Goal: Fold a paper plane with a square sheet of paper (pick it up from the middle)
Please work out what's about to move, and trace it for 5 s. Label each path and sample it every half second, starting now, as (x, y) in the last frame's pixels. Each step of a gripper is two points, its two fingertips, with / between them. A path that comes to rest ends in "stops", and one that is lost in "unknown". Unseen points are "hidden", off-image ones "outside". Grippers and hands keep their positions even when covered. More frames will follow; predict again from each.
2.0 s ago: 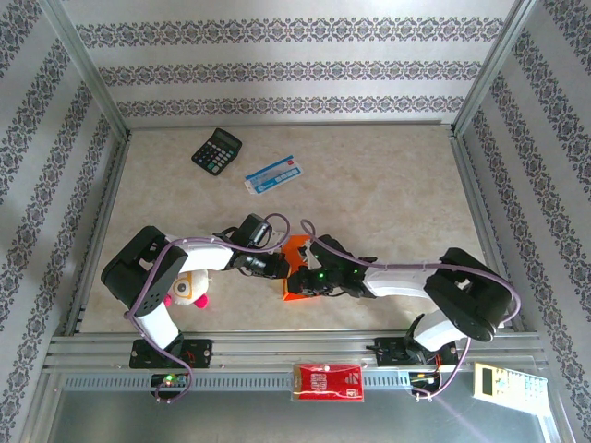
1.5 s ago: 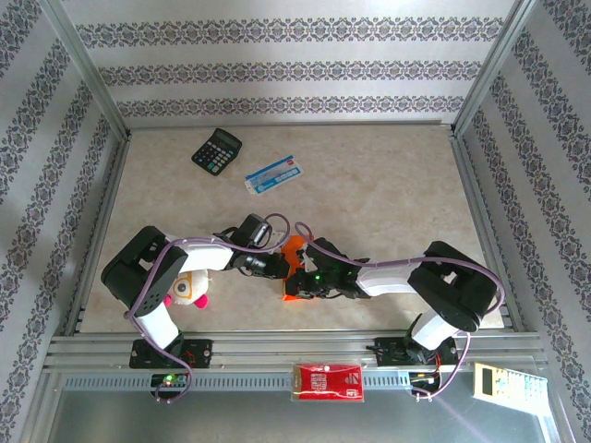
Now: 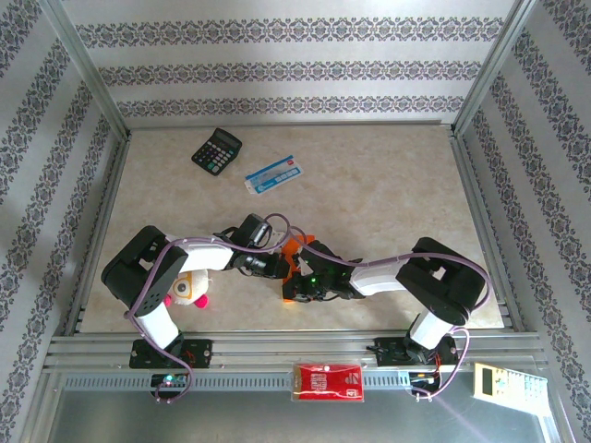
robot's right gripper: (282, 297)/(282, 297) (282, 298)/(282, 298) (283, 291)/(283, 291) (287, 286)/(287, 286) (289, 284)/(289, 284) (294, 281)/(294, 281) (298, 275)/(298, 275) (302, 271)/(302, 271) (305, 268)/(305, 268) (308, 264)/(308, 264) (310, 262)/(310, 262)

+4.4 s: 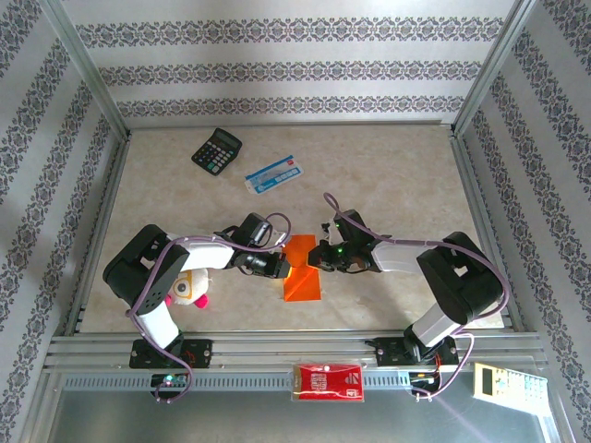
robot's left gripper: (289, 274)/(290, 274) (289, 274)/(290, 274) (289, 274)/(289, 274) (289, 274)/(289, 274) (284, 270)/(288, 271) (297, 288)/(298, 288) (295, 291)/(296, 291) (294, 293)/(294, 293) (293, 295)/(293, 295) (288, 301)/(288, 301) (287, 290)/(288, 290)

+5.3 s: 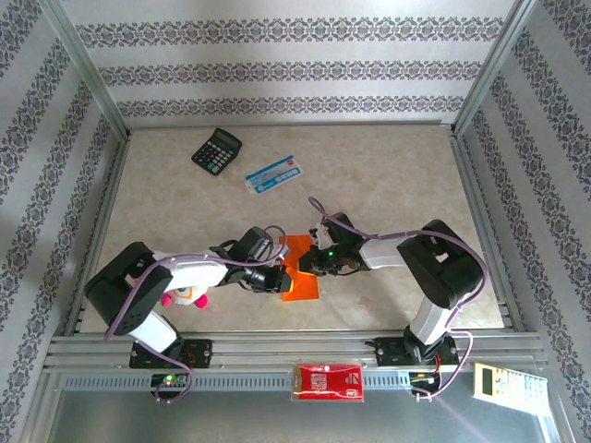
robot's left gripper: (291, 289)/(292, 289) (290, 293)/(290, 293) (290, 293)/(290, 293) (290, 293)/(291, 293) (290, 293)/(291, 293) (291, 292)/(292, 292) (301, 283)/(302, 283) (298, 287)/(299, 287) (290, 294)/(291, 294) (289, 273)/(291, 273) (281, 283)/(282, 283)
robot's right gripper: (299, 270)/(299, 270) (298, 270)/(298, 270) (295, 270)/(296, 271) (299, 274)/(300, 274) (314, 261)/(314, 261) (306, 265)/(307, 265) (301, 271)/(301, 271) (302, 270)/(302, 270) (302, 270)/(302, 270) (303, 268)/(303, 268) (300, 265)/(302, 265)

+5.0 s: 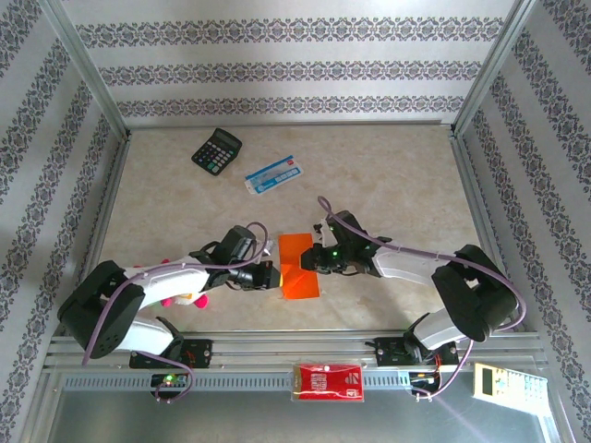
robot's left gripper: (281, 283)/(282, 283) (285, 297)/(286, 297) (288, 296)/(288, 296) (291, 295)/(292, 295) (289, 292)/(289, 292) (286, 296)/(287, 296) (286, 296)/(287, 296) (287, 296)/(287, 296) (293, 279)/(293, 279) (292, 285)/(292, 285) (290, 288)/(291, 288)
robot's right gripper: (300, 265)/(302, 266) (308, 282)/(308, 282) (307, 282)/(307, 282) (306, 282)/(306, 282) (306, 282)/(306, 282) (306, 282)/(306, 282) (296, 265)/(298, 265) stops

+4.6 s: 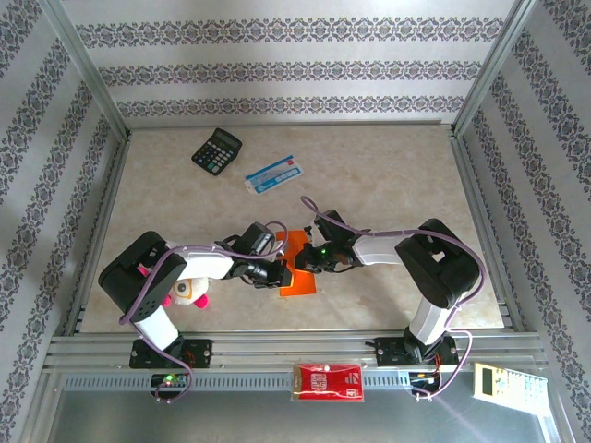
robot's left gripper: (291, 285)/(292, 285) (289, 289)/(290, 289) (284, 295)/(285, 295) (286, 286)/(286, 286) (288, 281)/(289, 281) stops
robot's right gripper: (297, 268)/(297, 268) (298, 269)/(298, 269) (298, 269)/(298, 269) (297, 268)/(297, 268) (298, 268)/(298, 268) (311, 282)/(317, 283) (309, 288)/(316, 289) (302, 281)/(311, 282) (300, 277)/(310, 279) (306, 286)/(313, 289) (313, 285)/(313, 285)

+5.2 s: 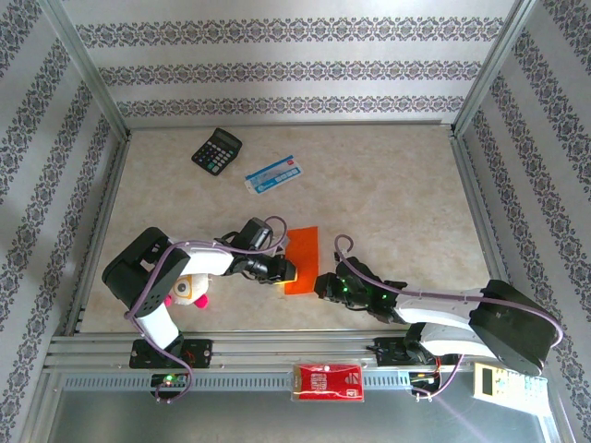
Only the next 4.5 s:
orange paper sheet: (301, 261) (337, 233) (307, 255) (292, 268) (289, 269) stops
robot's left gripper: (292, 280)/(296, 279) (283, 230)/(294, 226) (245, 234)/(255, 228) (254, 240)/(259, 236) (277, 243)/(281, 240) (279, 247)/(282, 245) stops
robot's right gripper: (315, 284)/(315, 284) (339, 254)/(339, 254) (312, 274)/(312, 274) (288, 293)/(288, 293) (284, 291)/(284, 291) (283, 289)/(286, 287) (284, 279)/(285, 279) (289, 273)/(289, 273) stops

